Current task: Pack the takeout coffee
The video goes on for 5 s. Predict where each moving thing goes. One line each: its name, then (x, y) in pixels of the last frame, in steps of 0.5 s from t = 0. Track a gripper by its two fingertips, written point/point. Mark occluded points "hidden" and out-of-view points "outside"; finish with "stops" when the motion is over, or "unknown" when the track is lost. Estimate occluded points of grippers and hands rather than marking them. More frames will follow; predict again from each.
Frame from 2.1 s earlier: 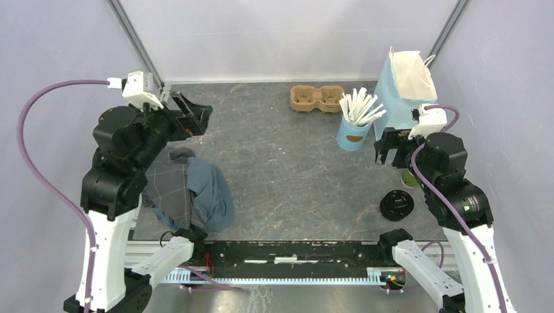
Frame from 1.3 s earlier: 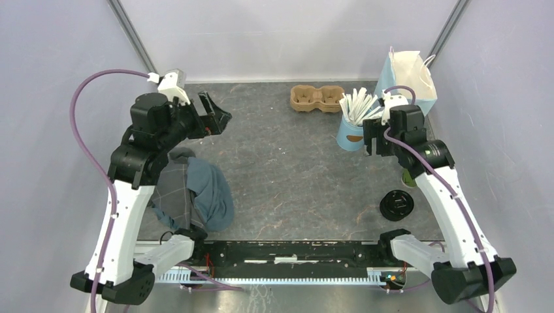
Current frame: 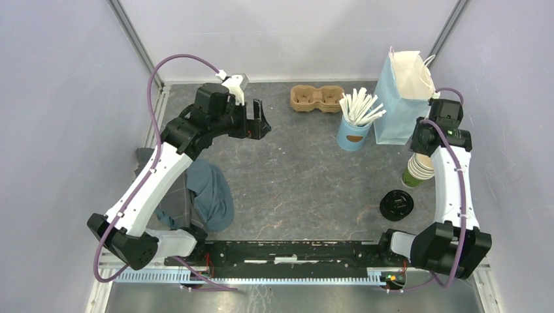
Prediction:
green paper cup: (424, 164) (424, 164) (424, 164) (425, 163) (430, 155) (398, 147) (325, 173) (312, 193) (307, 201) stops
robot's left gripper: (246, 125)/(269, 128) (246, 125)/(269, 128) (246, 125)/(269, 128) (246, 125)/(270, 128) (247, 125)/(270, 128) (246, 124)/(270, 128) (233, 133)/(256, 130) (227, 147)/(249, 140) (228, 150)/(249, 142) (232, 146)/(255, 138) (238, 144)/(262, 139)
robot's right gripper: (414, 148)/(422, 150) (417, 152)/(418, 152) (418, 152)/(418, 152) (422, 152)/(422, 152) (429, 142)/(429, 142) (403, 122)/(403, 122) (303, 182)/(303, 182) (296, 210)/(296, 210) (294, 210)/(300, 201) (362, 174)/(376, 172) (379, 192)/(389, 194)

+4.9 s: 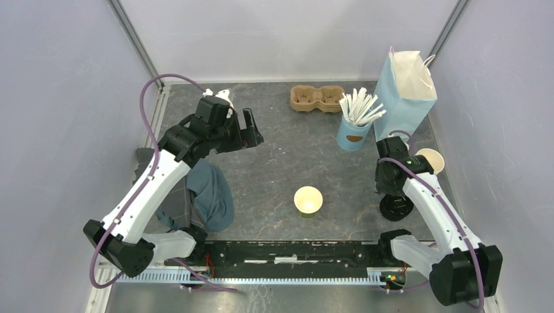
black plastic lid: (396, 204) (396, 204) (396, 204) (396, 204) (396, 202) (399, 189) (352, 159) (302, 130) stops
robot's left gripper: (238, 144)/(261, 139) (237, 139)/(261, 136) (236, 139)/(260, 136) (237, 139)/(261, 137) (237, 140)/(261, 137) (239, 138)/(263, 136) (260, 137)/(279, 131) (286, 123)/(292, 115) (295, 127)/(300, 120) stops
robot's right gripper: (379, 192)/(391, 194) (381, 195)/(389, 197) (383, 198)/(389, 200) (384, 199)/(388, 200) (387, 195)/(388, 195) (390, 181)/(391, 181) (336, 153)/(337, 152) (307, 129)/(307, 128) (308, 131)/(308, 130) stops

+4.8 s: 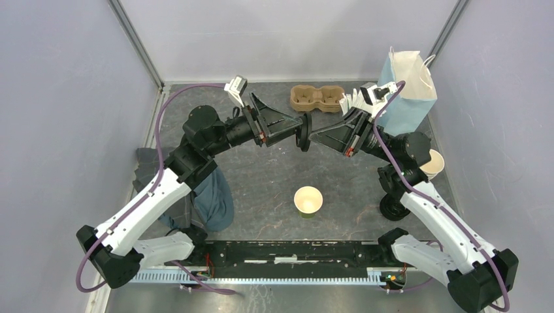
black plastic lid: (305, 131) (305, 131) (304, 133) (303, 136) (297, 156) (311, 190) (310, 191) (309, 194) (308, 198) stops
robot's left gripper: (296, 129)/(302, 121) (297, 133)/(303, 123) (300, 132)/(306, 123) (299, 134)/(306, 126) (288, 153)/(304, 149) (303, 180)/(324, 186) (301, 181)/(321, 189) (301, 185)/(321, 194) (300, 189)/(319, 198) stops
robot's right gripper: (309, 134)/(309, 133) (309, 134)/(309, 133) (308, 135)/(307, 135) (307, 138)/(306, 136) (332, 145)/(348, 139) (365, 159)/(390, 155) (368, 160)/(397, 156) stops

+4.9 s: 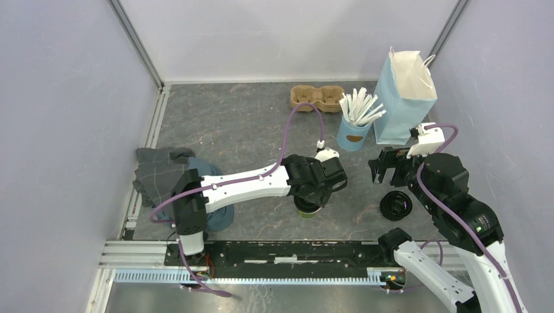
robot's left gripper: (301, 190)/(319, 199) (301, 191)/(320, 200) (303, 190)/(322, 199) (300, 189)/(323, 200) (287, 180)/(312, 189) (282, 197)/(299, 192) (291, 198)/(303, 194) (295, 202)/(305, 200) stops
robot's right gripper: (370, 159)/(398, 156) (370, 159)/(399, 156) (370, 159)/(399, 156) (368, 162)/(397, 158) (355, 173)/(380, 169) (320, 199)/(334, 193) (317, 202)/(328, 199) (317, 199)/(324, 197) (318, 199)/(323, 199) (318, 194)/(327, 193) (318, 196)/(323, 196)

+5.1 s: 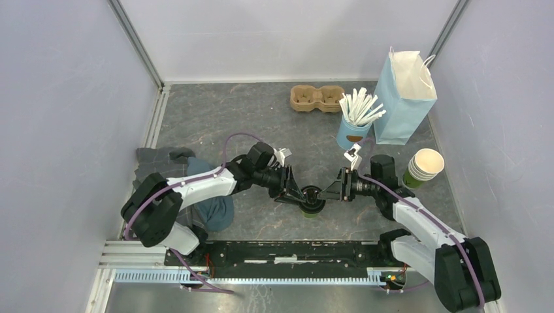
black plastic lid: (312, 200) (312, 200) (312, 200) (312, 200) (312, 200) (310, 199) (306, 198) (305, 198) (302, 194) stops
robot's left gripper: (298, 204)/(303, 202) (292, 203)/(304, 199) (291, 199)/(301, 195) (294, 198)/(301, 196) (294, 202)/(300, 199) (295, 203)/(301, 200) (287, 194)/(301, 191) (294, 192)/(303, 190) (288, 193)/(295, 191) stops
robot's right gripper: (319, 197)/(323, 197) (319, 196)/(323, 195) (319, 196)/(323, 195) (319, 196)/(323, 195) (318, 198)/(322, 199) (318, 198)/(322, 199) (313, 194)/(316, 192) (311, 194)/(314, 191) (309, 185)/(321, 182) (308, 200)/(318, 199) (310, 197)/(317, 196)

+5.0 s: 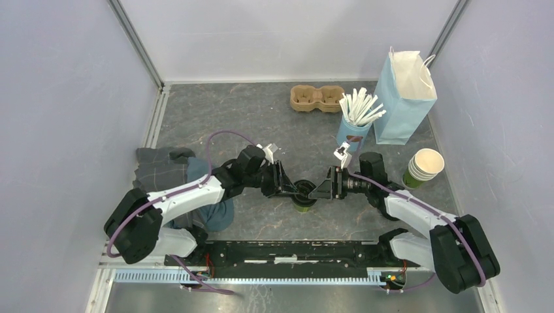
robot's left gripper: (290, 195)/(296, 193) (292, 197)/(296, 195) (282, 198)/(298, 193) (277, 196)/(288, 192) (277, 200)/(289, 195) (277, 198)/(289, 193) (282, 197)/(290, 193) (285, 200)/(290, 197) (286, 200)/(292, 197) (285, 198)/(291, 195) (274, 195)/(285, 192)

